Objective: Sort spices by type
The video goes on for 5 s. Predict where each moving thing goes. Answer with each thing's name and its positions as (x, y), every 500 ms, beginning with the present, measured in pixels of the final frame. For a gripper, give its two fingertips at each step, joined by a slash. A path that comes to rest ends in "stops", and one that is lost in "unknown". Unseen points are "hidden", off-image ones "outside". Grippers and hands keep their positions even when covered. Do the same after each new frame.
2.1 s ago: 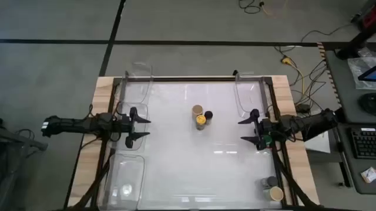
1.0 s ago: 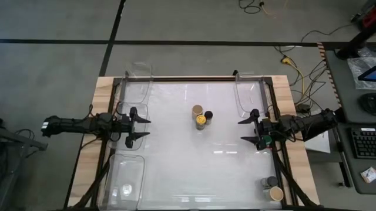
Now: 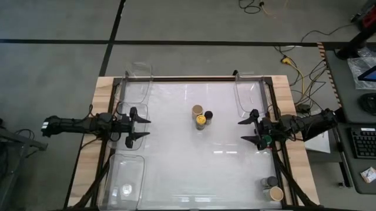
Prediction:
small black-lid spice jar: (209, 118) (209, 118) (209, 118) (209, 118) (209, 118) (209, 118) (209, 118) (208, 116) (207, 112) stops
robot's right gripper: (240, 138)/(237, 125) (239, 137)/(235, 124) (219, 136)/(219, 123) (216, 145)/(215, 132) (216, 130)/(220, 120) (212, 127)/(215, 121) (210, 127)/(211, 125) (207, 122)/(211, 118) (211, 114)/(215, 110) (214, 115)/(216, 110) (212, 109)/(216, 102)

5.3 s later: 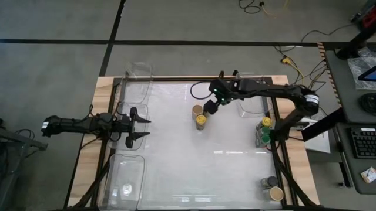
robot's right gripper: (209, 106)/(217, 99) (205, 111)/(213, 104) (202, 111)/(211, 105) (203, 111)/(210, 107) (214, 110)/(217, 103) (221, 131)/(217, 123) (218, 151)/(212, 144) (220, 159)/(214, 152) (220, 160)/(214, 151) (215, 159)/(214, 148) (215, 154)/(222, 147)

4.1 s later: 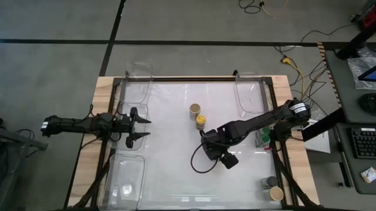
robot's right gripper: (219, 160)/(213, 151) (216, 158)/(218, 148) (215, 154)/(222, 147) (211, 157)/(221, 148) (212, 158)/(221, 150) (213, 158)/(222, 150) (213, 159)/(220, 151) (215, 159)/(221, 153) (216, 154)/(221, 147) (229, 116)/(231, 108) (248, 98)/(249, 90)

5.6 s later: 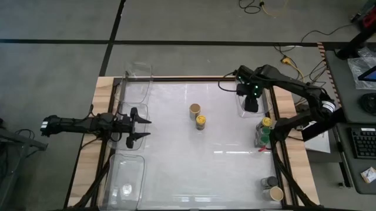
robot's right gripper: (248, 104)/(249, 98) (249, 108)/(250, 101) (247, 109)/(247, 102) (246, 109)/(246, 103) (246, 110)/(246, 102) (244, 106)/(247, 95) (235, 118)/(236, 107) (238, 160)/(240, 146) (255, 178)/(264, 168) (266, 181)/(278, 171) (266, 189)/(276, 178)

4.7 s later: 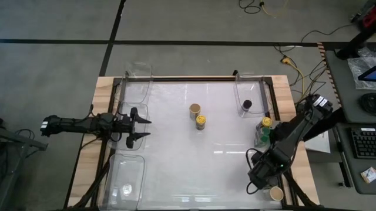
gray-lid spice jar: (269, 182) (269, 182) (269, 182) (265, 182) (255, 179) (247, 178) (246, 178) hidden hidden hidden hidden
robot's right gripper: (266, 184)/(277, 174) (268, 191)/(278, 179) (269, 187)/(277, 177) (267, 186)/(273, 179) (253, 181)/(261, 177) (242, 181)/(251, 179) (241, 181)/(252, 176) (240, 172)/(249, 161) (237, 176)/(241, 161) (240, 177)/(241, 160) (245, 182)/(241, 165)

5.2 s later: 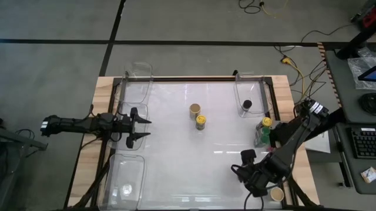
robot's right gripper: (248, 183)/(243, 167) (249, 182)/(243, 167) (249, 182)/(242, 166) (249, 182)/(240, 168) (247, 179)/(242, 171) (248, 155)/(245, 147) (250, 115)/(251, 107) (264, 101)/(266, 93) (260, 106)/(262, 98) (258, 103)/(260, 96) (256, 107)/(259, 100)

